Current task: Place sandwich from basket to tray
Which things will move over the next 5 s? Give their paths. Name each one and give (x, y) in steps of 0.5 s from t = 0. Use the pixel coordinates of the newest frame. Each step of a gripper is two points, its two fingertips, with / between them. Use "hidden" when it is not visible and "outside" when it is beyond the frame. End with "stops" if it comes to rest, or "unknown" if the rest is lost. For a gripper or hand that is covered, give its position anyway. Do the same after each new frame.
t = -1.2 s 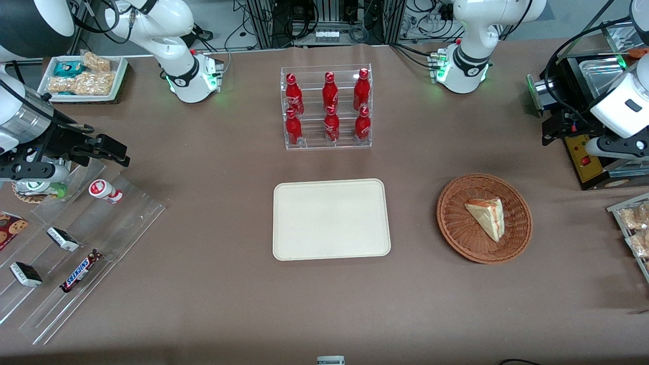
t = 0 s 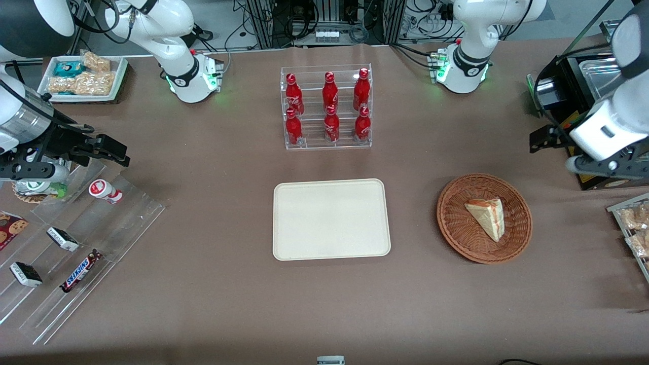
triangular sandwich: (488, 216) (488, 216) (488, 216) (487, 217) (486, 218) (477, 221) (424, 233) (365, 233) (335, 230) (325, 223) (322, 219)
gripper: (533, 150)/(573, 154) (507, 179)/(541, 181) (490, 196)/(519, 190) (488, 216)/(507, 199) (481, 217)/(494, 206) (477, 215)/(481, 212) (422, 221)/(427, 219) (358, 218)/(362, 218) (329, 215)/(332, 215) (322, 208)/(325, 208) (315, 206)/(330, 206)

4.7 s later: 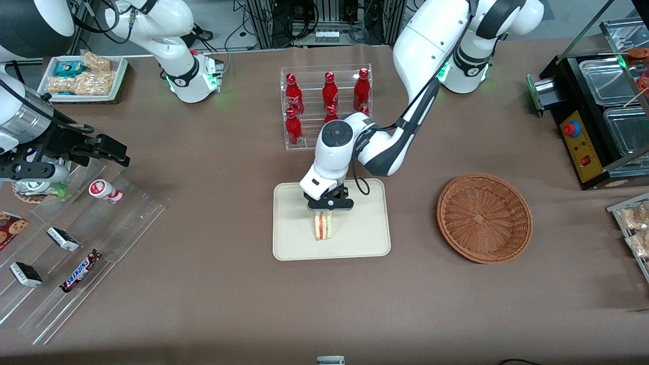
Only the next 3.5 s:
gripper: (320, 206)/(325, 206) (315, 203)/(340, 202) (338, 201)/(371, 196) (400, 201)/(433, 187) (480, 201)/(515, 189) (522, 174)/(560, 165) (546, 150)/(589, 145) (541, 145)/(583, 142)

